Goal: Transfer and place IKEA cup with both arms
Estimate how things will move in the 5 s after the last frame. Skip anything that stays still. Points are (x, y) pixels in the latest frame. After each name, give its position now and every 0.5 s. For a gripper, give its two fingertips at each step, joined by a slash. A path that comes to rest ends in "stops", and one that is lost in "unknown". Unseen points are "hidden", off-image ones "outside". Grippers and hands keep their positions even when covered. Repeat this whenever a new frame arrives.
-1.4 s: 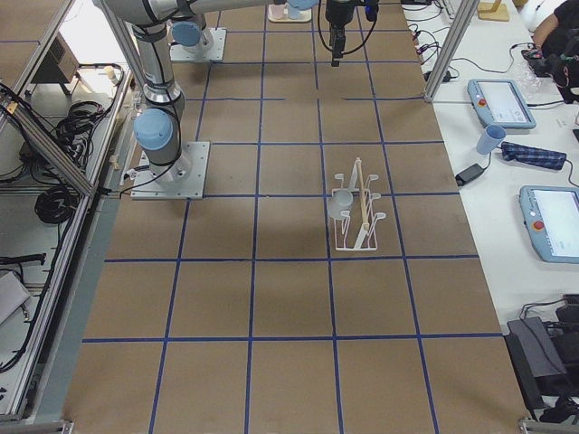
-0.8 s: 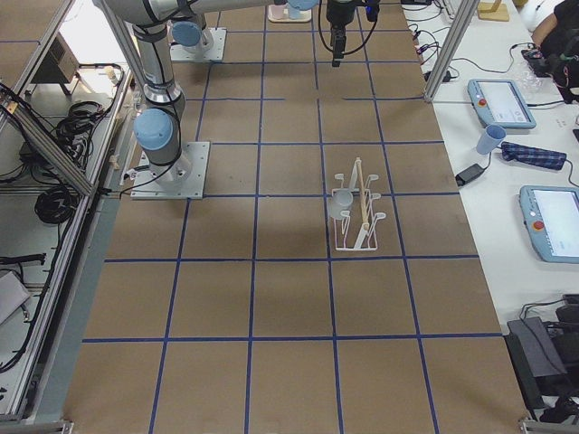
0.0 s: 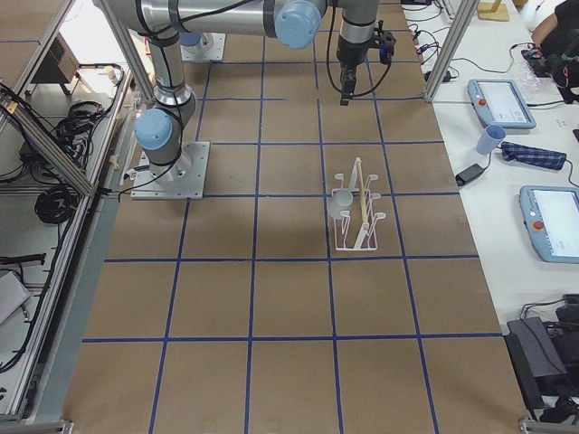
robot's right gripper: (344, 81)/(344, 103) (345, 123)/(347, 148) (347, 157)/(350, 182) (342, 175)/(345, 201) (338, 181)/(341, 205) (340, 183)/(342, 207) (341, 185)/(344, 209) stops

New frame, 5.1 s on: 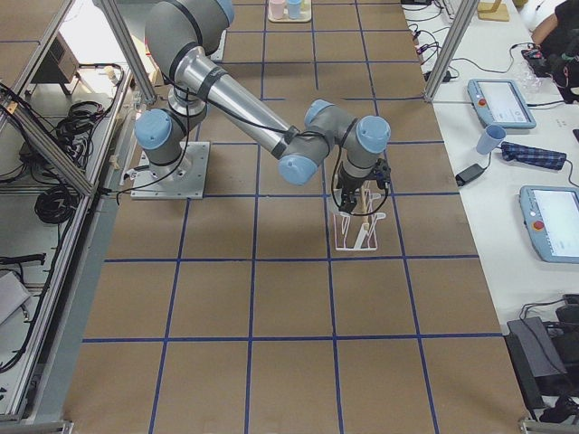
translucent white cup: (340, 203) (341, 203) (341, 202) (339, 191) (334, 169) (330, 147) hidden hidden hidden hidden hidden
robot's left gripper: outside outside outside outside outside outside outside outside outside (318, 0)/outside (316, 2)/outside
robot's right gripper: (340, 189)/(342, 210) (340, 192)/(342, 210) (341, 190)/(343, 208) (340, 184)/(342, 203) (336, 171)/(338, 190) (331, 140)/(333, 160) (330, 91)/(330, 114) (325, 48)/(325, 71) (323, 5)/(321, 29) outside/(321, 7) outside

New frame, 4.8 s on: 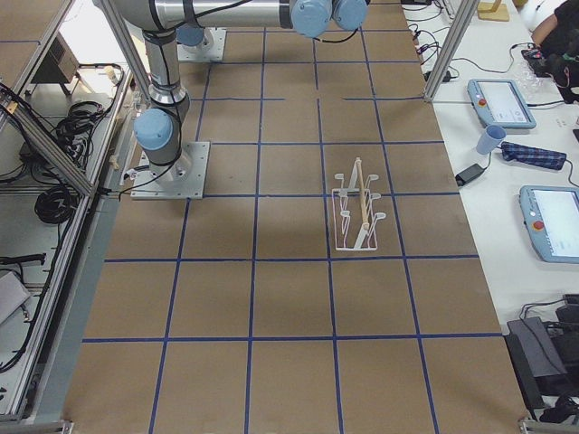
robot's left gripper: (316, 1)/outside (317, 0)/outside (315, 0)/outside outside outside outside outside (314, 1)/(314, 0) (308, 10)/(309, 10) (298, 1)/(298, 1) outside
robot's right gripper: outside outside outside outside outside outside outside (319, 6)/(318, 37) (316, 46)/(315, 69) (316, 58)/(315, 76) (313, 62)/(312, 80)

